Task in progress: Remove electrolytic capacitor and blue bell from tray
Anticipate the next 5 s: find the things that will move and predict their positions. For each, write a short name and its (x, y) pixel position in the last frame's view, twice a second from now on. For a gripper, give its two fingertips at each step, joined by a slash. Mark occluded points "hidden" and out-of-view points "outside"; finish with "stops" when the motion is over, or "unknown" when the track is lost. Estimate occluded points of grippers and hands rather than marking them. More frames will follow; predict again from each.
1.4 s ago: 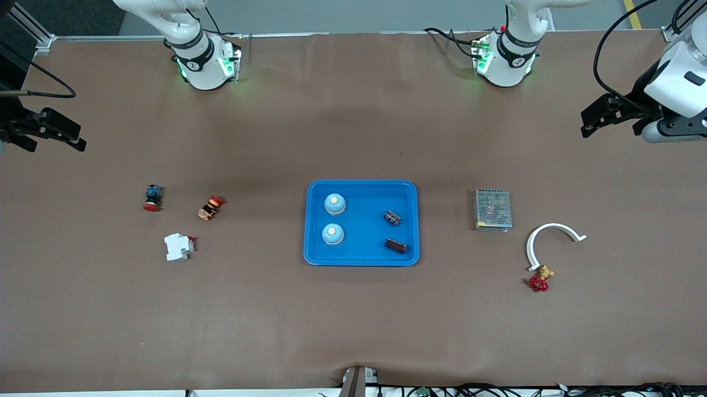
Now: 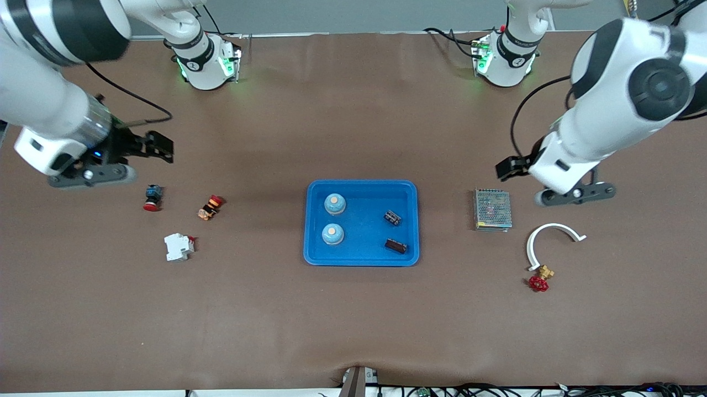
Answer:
robot's left gripper: (502, 178)/(542, 173) (443, 204)/(476, 193) (406, 217)/(433, 201) (388, 224)/(407, 207) (385, 225)/(400, 211) (387, 221)/(395, 215) (408, 226)/(416, 218) (460, 232)/(469, 225) (506, 237)/(516, 231) (530, 235)/(540, 229) (532, 237)/(542, 232)
robot's right gripper: (130, 165)/(171, 160) (203, 189)/(239, 187) (268, 199)/(301, 200) (303, 217)/(333, 217) (312, 225)/(342, 225) (315, 231)/(344, 231) (316, 234)/(344, 234) (316, 234)/(345, 234) (322, 236)/(341, 236) stops

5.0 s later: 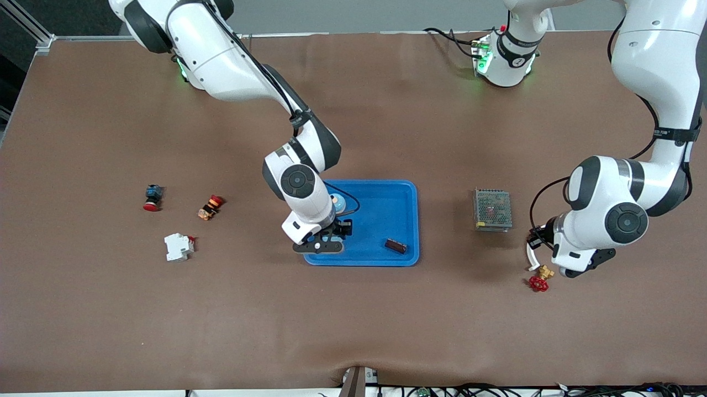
light blue bell: (333, 234) (280, 242) (227, 250) (174, 258) (126, 259) (112, 256) (124, 256) (134, 254) (140, 252) stops
robot's left gripper: (533, 238)/(542, 232) (535, 241)/(545, 236) (548, 245)/(558, 240) (551, 249)/(561, 244) (553, 251)/(562, 247) (552, 252)/(563, 247) (552, 260)/(580, 248) (531, 266)/(557, 250) (480, 266)/(502, 245) (443, 272)/(463, 249) (416, 272)/(432, 247)
robot's right gripper: (322, 237)/(342, 236) (285, 238)/(308, 234) (214, 252)/(237, 242) (159, 265)/(180, 249) (114, 267)/(132, 248) (104, 266)/(118, 245) (118, 265)/(130, 246) (128, 262)/(139, 243) (132, 261)/(144, 243) stops

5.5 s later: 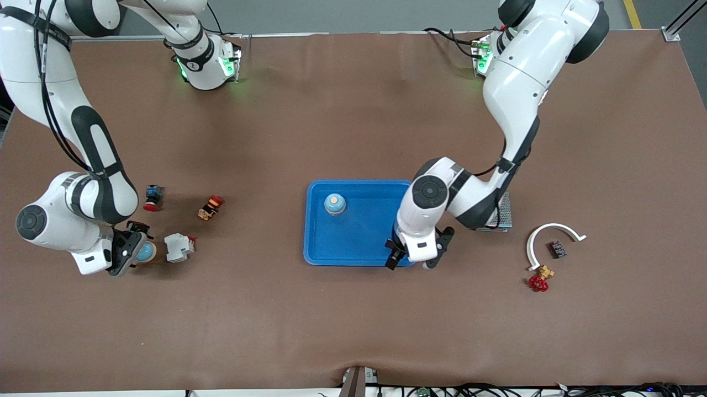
dark brown cylindrical capacitor: (395, 246) (395, 246) (395, 246) hidden hidden hidden hidden hidden hidden (519, 203) (537, 204)
robot's left gripper: (392, 264)/(407, 240) (385, 257)/(399, 236) (388, 254)/(400, 236) (395, 251)/(400, 243) (421, 261)/(427, 252) (448, 262)/(454, 253) (475, 258)/(481, 250) (487, 242)/(495, 234) (488, 218)/(496, 211) (513, 208)/(521, 202) (535, 205)/(543, 199)
robot's right gripper: (132, 264)/(148, 238) (126, 263)/(144, 237) (139, 245)/(166, 225) (192, 227)/(225, 216) (248, 210)/(282, 208) (295, 196)/(327, 198) (312, 198)/(343, 201) (317, 198)/(346, 200) stops

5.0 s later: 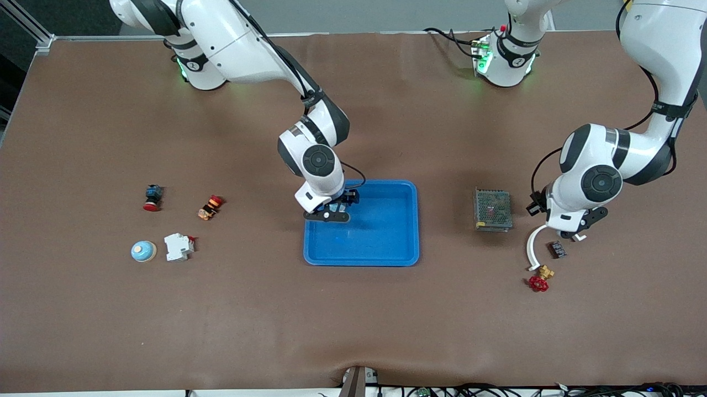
light blue bell: (335, 204) (335, 204) (334, 204) (303, 194) (272, 184) (248, 173) (238, 153) (223, 135) (211, 136) (189, 149) (170, 171)
robot's left gripper: (535, 205)/(543, 200) (539, 211)/(547, 207) (535, 216)/(551, 207) (540, 233)/(566, 218) (547, 242)/(577, 225) (561, 237)/(595, 220) (579, 224)/(616, 206) (580, 217)/(619, 199) (572, 211)/(612, 194) (559, 206)/(599, 191) (569, 182)/(612, 168)
robot's right gripper: (321, 201)/(348, 203) (323, 203)/(347, 204) (326, 204)/(345, 205) (321, 197)/(342, 198) (274, 178)/(298, 175) (234, 168)/(260, 161) (223, 154)/(250, 146) (208, 139)/(234, 129) (199, 138)/(223, 127) (175, 157)/(197, 144) (146, 178)/(167, 164)

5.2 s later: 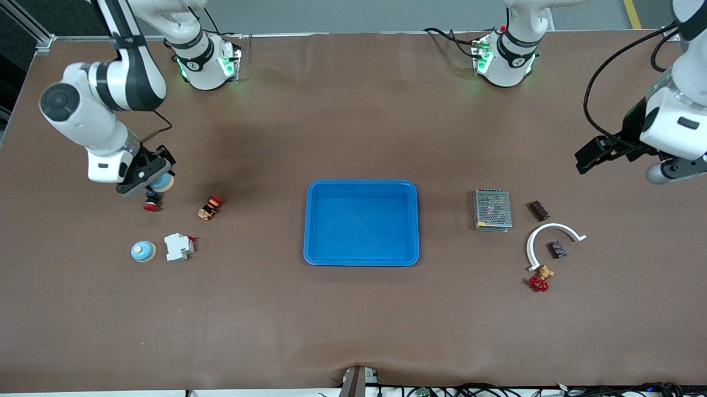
light blue bell: (161, 181) (177, 200) (180, 203) stops
robot's left gripper: (581, 170)/(626, 158) (586, 152)/(633, 144) (580, 146)/(626, 140) (587, 141)/(634, 140) (589, 140)/(637, 140) (591, 139)/(639, 139) (591, 139)/(640, 139) (592, 139)/(640, 139) (592, 139)/(640, 139) stops
robot's right gripper: (151, 188)/(171, 175) (166, 206)/(184, 194) (170, 209)/(187, 197) (171, 210)/(188, 197) (172, 210)/(188, 197) (172, 210)/(189, 196) (167, 212)/(190, 194) (154, 201)/(183, 186) (150, 172)/(187, 161) (87, 141)/(131, 135) (39, 138)/(86, 132)

